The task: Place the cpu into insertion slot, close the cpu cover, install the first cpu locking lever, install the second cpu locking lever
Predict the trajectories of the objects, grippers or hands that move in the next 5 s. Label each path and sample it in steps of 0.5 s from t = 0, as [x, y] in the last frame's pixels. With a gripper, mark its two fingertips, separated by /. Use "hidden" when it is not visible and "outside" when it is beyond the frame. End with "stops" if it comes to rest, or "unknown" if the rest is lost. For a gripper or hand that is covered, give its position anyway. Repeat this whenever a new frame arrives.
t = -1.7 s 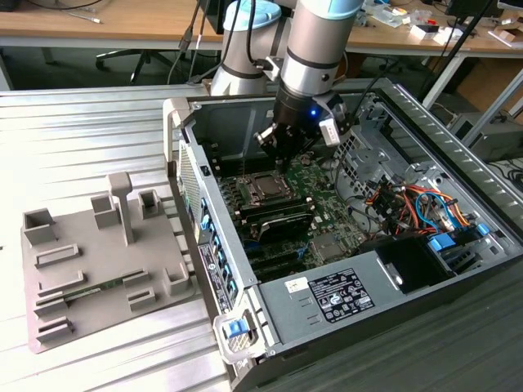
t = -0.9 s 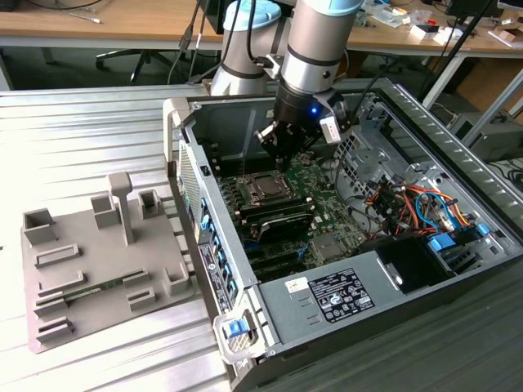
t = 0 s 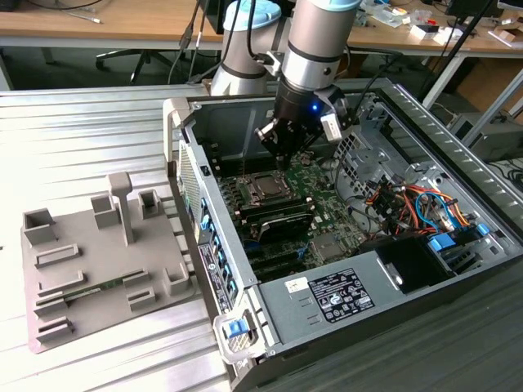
gripper: [282, 166]/[282, 166] [282, 166]/[282, 166] [282, 166]/[282, 166] [282, 165]/[282, 165] [282, 165]/[282, 165] [282, 164]/[282, 164] [283, 164]/[282, 164] [283, 163]/[283, 163] [283, 162]/[282, 162] [274, 163]/[274, 163] [271, 164]/[270, 164]

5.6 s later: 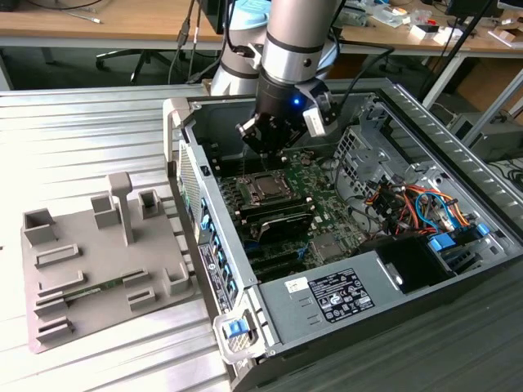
gripper: [267, 164]/[267, 164] [264, 165]/[263, 165] [261, 165]/[260, 165] [259, 165]/[259, 165] [256, 165]/[255, 165] [256, 165]/[255, 165] [250, 166]/[249, 166] stops

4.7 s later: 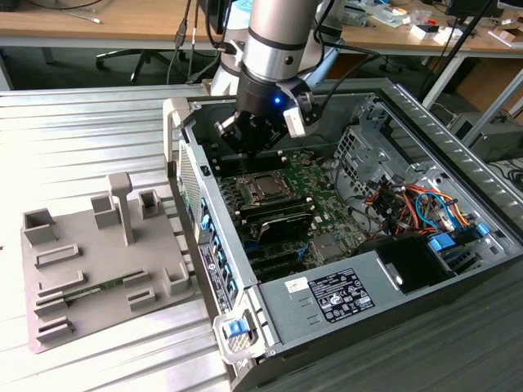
gripper: [247, 165]/[246, 165] [246, 164]/[246, 164] [245, 162]/[245, 162] [245, 161]/[245, 161] [245, 161]/[244, 161] [244, 160]/[244, 160] [244, 160]/[244, 160] [242, 157]/[242, 157] [240, 152]/[240, 152] stops

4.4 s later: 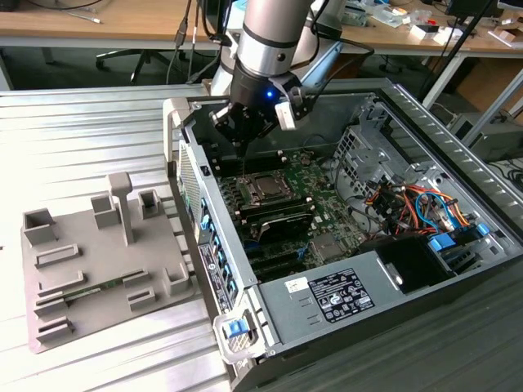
metal CPU locking lever: [244, 161] [244, 161] [245, 161] [245, 160] [246, 160] [248, 161] [250, 162] [253, 163] [256, 164] stops
gripper: [240, 153]/[240, 153] [241, 152]/[241, 152] [242, 152]/[242, 152] [243, 151]/[243, 151] [245, 151]/[245, 151] [247, 151]/[246, 151] [250, 151]/[249, 151] [251, 150]/[251, 151] [252, 150]/[252, 150] [255, 150]/[255, 150] [258, 150]/[258, 150]

